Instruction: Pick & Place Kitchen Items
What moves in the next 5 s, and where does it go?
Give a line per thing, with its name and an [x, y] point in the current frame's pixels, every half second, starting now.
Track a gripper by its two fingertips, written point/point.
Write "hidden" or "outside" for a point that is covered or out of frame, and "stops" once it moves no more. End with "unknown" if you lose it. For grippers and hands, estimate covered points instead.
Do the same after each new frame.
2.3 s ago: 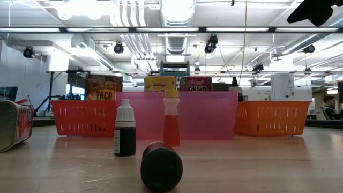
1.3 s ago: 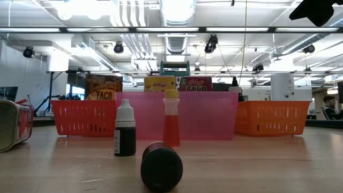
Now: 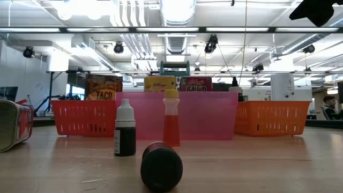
blue Frosted Flakes cereal box: hidden hidden hidden hidden hidden [49, 5] [118, 3] [188, 0] [180, 16] [175, 50] [172, 80]
robot's left gripper: outside outside outside outside outside outside outside outside [182, 11]/[183, 3] [174, 43]/[173, 40] [171, 75]/[171, 75]
robot's right gripper: [292, 18]/[292, 18] [292, 18]/[292, 18] [292, 18]/[292, 18] [292, 18]/[292, 18] [292, 18]/[292, 18] [292, 19]/[292, 19] [292, 19]/[292, 19] [292, 19]/[292, 19] [292, 22]/[292, 22] [293, 26]/[293, 26] [293, 26]/[293, 26]

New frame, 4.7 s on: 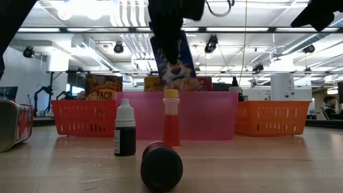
blue Frosted Flakes cereal box: [174, 65] [171, 90] [171, 99] [171, 102] stops
robot's left gripper: [174, 57]/[174, 55] [170, 85]/[170, 86] [170, 91]/[170, 93] [167, 88]/[165, 89] [172, 54]/[173, 51] outside outside [122, 4]/outside outside outside outside
robot's right gripper: [293, 26]/[293, 26] [293, 27]/[293, 27] [294, 27]/[294, 28] [294, 28]/[294, 28] [295, 29]/[295, 29] [290, 31]/[290, 31] [274, 23]/[274, 23] [261, 27]/[261, 27] [257, 27]/[257, 27] [255, 22]/[255, 22] [253, 3]/[253, 3]

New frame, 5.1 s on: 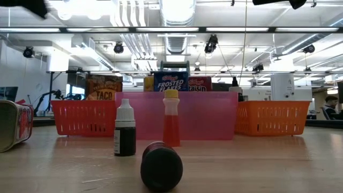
spice jar with purple label: hidden hidden hidden hidden hidden hidden hidden [20, 72] [47, 36] hidden hidden
robot's left gripper: [46, 4]/outside outside/[2, 25] outside outside outside outside outside outside/[5, 66] [93, 5]/outside outside outside
robot's right gripper: [254, 3]/[254, 3] [256, 3]/[256, 3] [256, 4]/[256, 4] [256, 4]/[256, 4] [256, 4]/[256, 4] [256, 4]/[256, 4] [256, 5]/[256, 5] [258, 6]/[258, 6] outside outside outside

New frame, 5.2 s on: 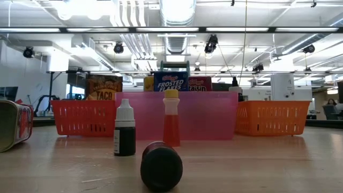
spice jar with purple label: hidden hidden hidden hidden hidden [221, 0] [223, 0] [225, 0] [227, 1] [228, 5] [228, 5]
robot's right gripper: outside outside outside outside outside outside/[208, 5] outside/[213, 14] outside/[215, 18] [233, 15]/[223, 35] [236, 20]/[225, 39] [237, 21]/[225, 40]

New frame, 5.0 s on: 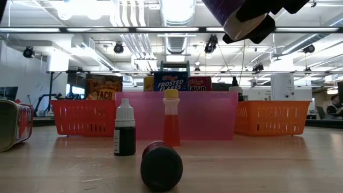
spice jar with purple label: [228, 5] [228, 7] [227, 7] [222, 9] [196, 15] [138, 27] [111, 25] [103, 40] [105, 67] [108, 81] [111, 96]
robot's left gripper: outside outside outside outside outside [134, 27]/[124, 8] [118, 14]/[113, 1] [107, 34]/[102, 26] [110, 61]/[108, 55] [116, 68]/[115, 61] [115, 82]/[115, 78]
robot's right gripper: [237, 21]/[225, 40] [238, 24]/[226, 43] [237, 25]/[226, 43] [237, 24]/[225, 44] [242, 26]/[226, 49] [244, 25]/[226, 51] [244, 29]/[228, 52] [246, 36]/[231, 54] stops

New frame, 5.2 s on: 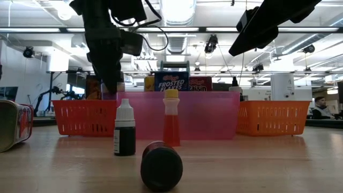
robot's left gripper: [116, 87]/[115, 82] [114, 91]/[114, 87] [116, 89]/[116, 84] [122, 58]/[122, 48] [119, 20]/[118, 2] outside outside outside outside [35, 25]/[9, 2] [52, 8]/outside
robot's right gripper: [245, 37]/[231, 54] [244, 37]/[231, 54] [245, 36]/[230, 54] [246, 41]/[232, 57] [246, 46]/[234, 60] [246, 44]/[233, 59] [247, 42]/[232, 59] [247, 40]/[231, 59] [253, 32]/[239, 50] [248, 10]/[235, 31] [241, 6]/[228, 27]

